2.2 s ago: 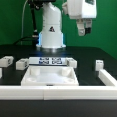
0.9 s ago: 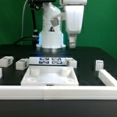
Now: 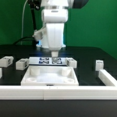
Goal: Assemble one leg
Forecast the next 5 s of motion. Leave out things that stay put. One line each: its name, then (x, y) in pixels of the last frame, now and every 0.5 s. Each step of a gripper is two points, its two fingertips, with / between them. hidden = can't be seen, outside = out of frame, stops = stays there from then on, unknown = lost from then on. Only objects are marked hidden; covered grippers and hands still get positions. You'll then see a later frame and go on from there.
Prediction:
white square tabletop: (50, 78) (50, 78) (50, 78) (50, 78) (55, 79) (68, 79) (80, 79) (81, 79) stops
gripper: (56, 59)/(56, 55) (49, 74)/(49, 69) (49, 76)/(50, 71) (50, 74)/(50, 73) (50, 74)/(50, 73) (59, 74)/(58, 73) (75, 74)/(75, 74) (76, 75)/(75, 73) (77, 77)/(74, 71) (77, 74)/(74, 69) (78, 64)/(77, 60)

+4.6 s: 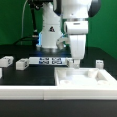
gripper: (77, 70)/(75, 65) (77, 64)/(78, 60) (74, 64)/(82, 61) (78, 64)/(92, 61) (77, 63)/(94, 62) (85, 62)/(101, 62) (88, 62)/(105, 62) (90, 62)/(106, 62) (91, 62)/(107, 63) (91, 64)/(107, 65) (92, 66)/(108, 67)

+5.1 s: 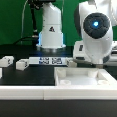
white table leg with tags: (99, 65) (99, 65) (99, 64) (97, 51) (96, 53) (96, 52) (98, 53) (100, 54) (105, 53) (107, 53) (107, 57)
gripper: (93, 66)/(107, 67) (96, 66)/(104, 66) (96, 64)/(103, 65) (95, 52)/(102, 52) (93, 55)/(101, 55) (91, 49)/(100, 48) (93, 50)/(101, 49) (97, 47)/(106, 46) (98, 48)/(107, 47) (103, 46)/(113, 45) (103, 48)/(113, 47)

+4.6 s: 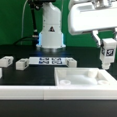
white table leg with tags: (108, 53) (107, 58) (106, 64) (105, 68) (106, 71) (106, 71) stops
gripper: (103, 46)/(113, 45) (104, 50)/(114, 49) (98, 57)/(107, 56) (100, 60)/(110, 59) (101, 64)/(110, 63) (101, 64)/(110, 63) (95, 65)/(116, 63) (96, 58)/outside (98, 61)/outside (98, 62)/outside (102, 62)/(116, 60)

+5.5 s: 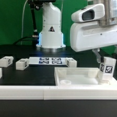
gripper: (103, 62)/(113, 60) (103, 62)/(114, 60) (104, 62)/(115, 61) (101, 62)/outside (100, 63)/outside (101, 64)/outside (103, 65)/outside (106, 64)/(113, 62) (106, 64)/(113, 62) (103, 64)/(113, 63) (100, 64)/(111, 64)

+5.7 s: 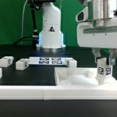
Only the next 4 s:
gripper: (101, 63)/(109, 64) (105, 63)/(110, 64) (103, 62)/(114, 65) (96, 64)/(116, 66) (95, 64)/outside (95, 65)/outside (101, 65)/(112, 65) (101, 65)/(112, 65) (102, 64)/(112, 66)

